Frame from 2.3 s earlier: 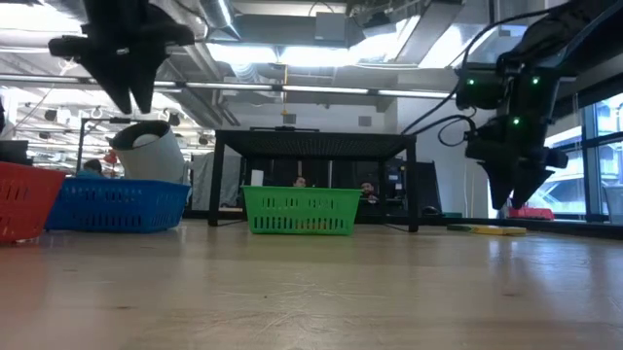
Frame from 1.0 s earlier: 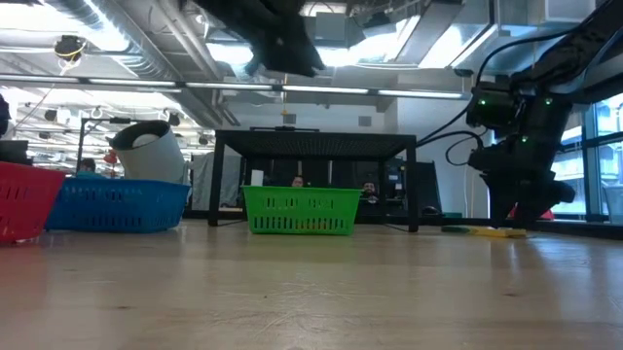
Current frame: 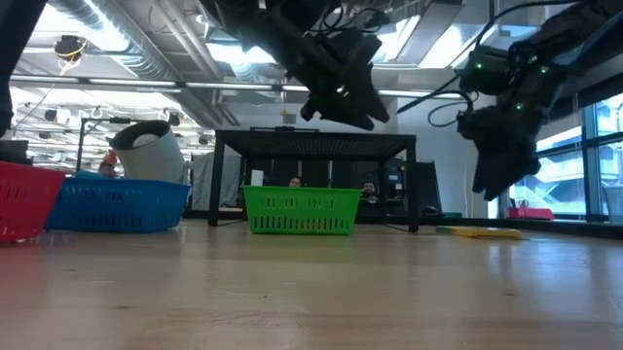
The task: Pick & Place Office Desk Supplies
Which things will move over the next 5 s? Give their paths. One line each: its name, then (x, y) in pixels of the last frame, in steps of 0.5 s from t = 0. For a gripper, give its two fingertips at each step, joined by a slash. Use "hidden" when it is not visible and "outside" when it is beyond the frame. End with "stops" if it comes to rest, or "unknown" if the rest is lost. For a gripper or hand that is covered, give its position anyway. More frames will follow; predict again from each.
yellow crayon box: (479, 232) (479, 232) (480, 233) (485, 236) (496, 242) (496, 242) (496, 242) (496, 242) (496, 242) (465, 241) (465, 241)
robot's left gripper: (375, 127)/(388, 119) (382, 121)/(396, 112) (376, 131)/(388, 123) (371, 137)/(382, 131) (370, 137)/(381, 131) (369, 144)/(378, 139) (392, 188)/(403, 188) (408, 212)/(420, 213) (405, 235)/(415, 242) (409, 217)/(416, 223) (397, 241)/(403, 249)
robot's right gripper: (477, 193)/(488, 202) (476, 214)/(474, 214) (479, 229)/(479, 231) (491, 230)/(488, 234) (490, 220)/(486, 230) (499, 187)/(511, 201) (549, 217)/(563, 221) (562, 250)/(572, 249) (558, 248)/(568, 247) (497, 231)/(509, 237) (509, 236)/(520, 239)

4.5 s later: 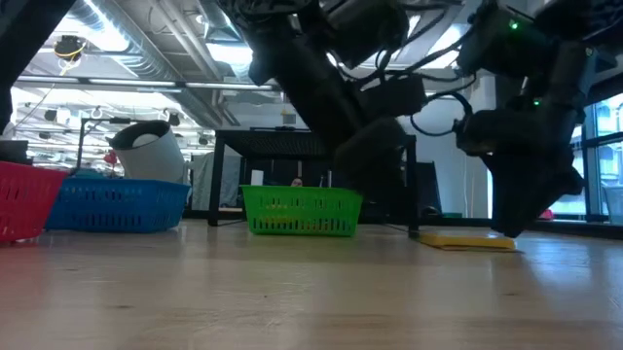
yellow crayon box: (465, 241) (465, 241) (458, 239) (452, 237) (442, 228) (432, 218) (426, 216) (433, 242) (431, 241) (420, 238) (408, 235)
robot's left gripper: (409, 217)/(416, 223) (397, 241)/(403, 249) (399, 241)/(405, 249) (399, 241)/(405, 249) (397, 242)/(402, 250) (393, 241)/(398, 251) (384, 228)/(387, 238) (372, 219)/(374, 228) (372, 225)/(373, 233) (374, 232)/(374, 240) (367, 235)/(367, 243)
robot's right gripper: (497, 231)/(509, 237) (509, 236)/(520, 239) (471, 241)/(484, 247) (455, 219)/(467, 228) (454, 210)/(468, 223) (437, 188)/(453, 204) (407, 160)/(422, 180) (415, 174)/(431, 191) (494, 232)/(504, 237) (467, 240)/(475, 244) (441, 233)/(452, 241)

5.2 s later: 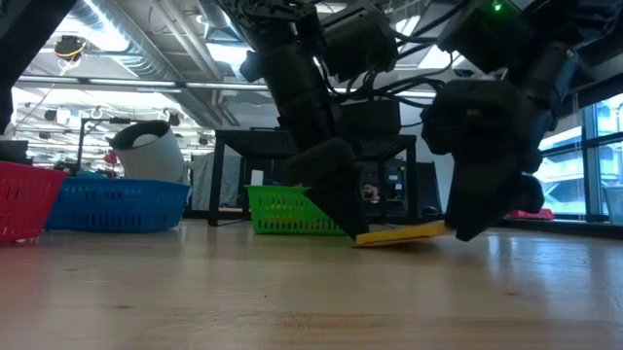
yellow crayon box: (404, 234) (394, 221) (387, 212) (384, 210) (382, 207) (384, 207) (384, 207) (387, 208) (390, 210) stops
robot's left gripper: (366, 235)/(365, 243) (362, 237)/(361, 245) (361, 237)/(360, 245) (361, 238)/(360, 246) (359, 232)/(358, 239) (360, 229)/(360, 235) (360, 229)/(361, 235) (361, 229)/(363, 234) (363, 227)/(366, 232) (364, 221)/(368, 225) (354, 197)/(356, 198)
robot's right gripper: (441, 223)/(452, 236) (422, 204)/(438, 223) (390, 177)/(413, 207) (389, 178)/(412, 207) (385, 173)/(409, 204) (375, 165)/(400, 198) (372, 165)/(399, 197) (372, 167)/(401, 198) (385, 183)/(417, 212) (395, 192)/(413, 208) (398, 193)/(404, 199)

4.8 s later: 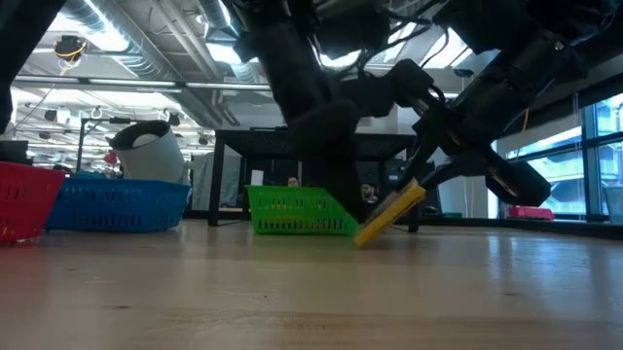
yellow crayon box: (389, 213) (393, 200) (393, 135) (385, 87) (376, 42) (368, 3) (362, 1) hidden hidden (248, 33) (54, 38)
robot's left gripper: (361, 211)/(364, 213) (341, 166)/(341, 158) (289, 28)/(285, 4) outside (284, 0)/outside outside outside outside outside (293, 29)/(294, 24) (8, 37)/(5, 31)
robot's right gripper: (399, 195)/(406, 201) (392, 180)/(397, 186) (392, 112)/(394, 118) (386, 51)/(387, 59) (390, 3)/(390, 11) outside outside outside outside outside/(421, 4) outside/(440, 23)

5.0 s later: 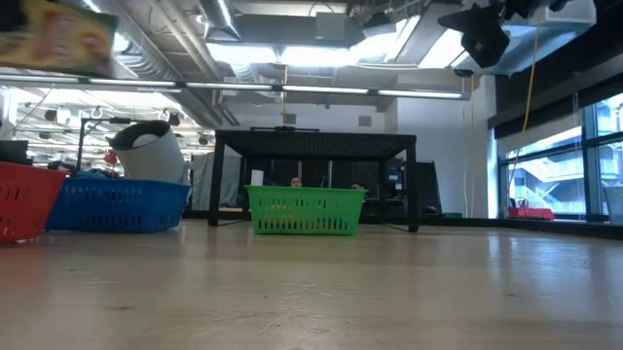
robot's left gripper: (8, 37)/(5, 31) outside outside outside outside outside outside outside (149, 115)/(138, 111) (269, 148)/(268, 146) (312, 203)/(319, 203)
robot's right gripper: outside/(440, 23) outside/(435, 34) outside/(435, 35) outside/(435, 36) (442, 1)/(434, 38) (442, 1)/(434, 38) (442, 1)/(434, 38) (441, 3)/(433, 39) (433, 14)/(430, 46) (435, 19)/(432, 50) (441, 27)/(437, 57)

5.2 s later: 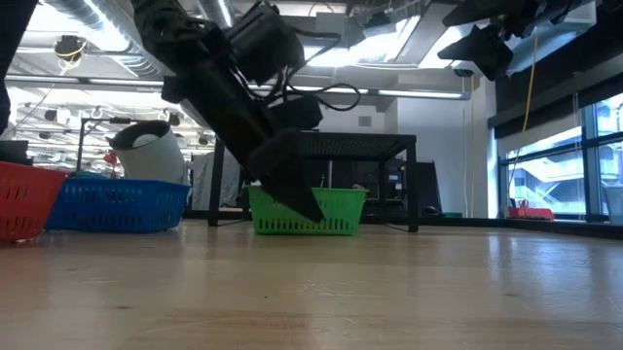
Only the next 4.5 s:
green plastic basket: (307, 210) (326, 202) (353, 184) (362, 187) (356, 208) (354, 213) (354, 213) (361, 209) (382, 187) (413, 119)
robot's left gripper: (313, 218)/(320, 220) (327, 211)/(327, 211) (352, 180)/(352, 180) (343, 183)/(342, 183) (338, 201)/(335, 202) (370, 145)/(366, 141) (347, 72)/(351, 54) (340, 57)/(345, 37) (337, 53)/(343, 35) (335, 58)/(342, 41)
robot's right gripper: (444, 25)/(438, 56) (444, 26)/(439, 57) (481, 56)/(464, 82) (508, 93)/(478, 114) (505, 112)/(477, 132) (509, 109)/(472, 127) (475, 162)/(430, 160) (463, 228)/(419, 213) (442, 223)/(433, 220) (472, 157)/(471, 157)

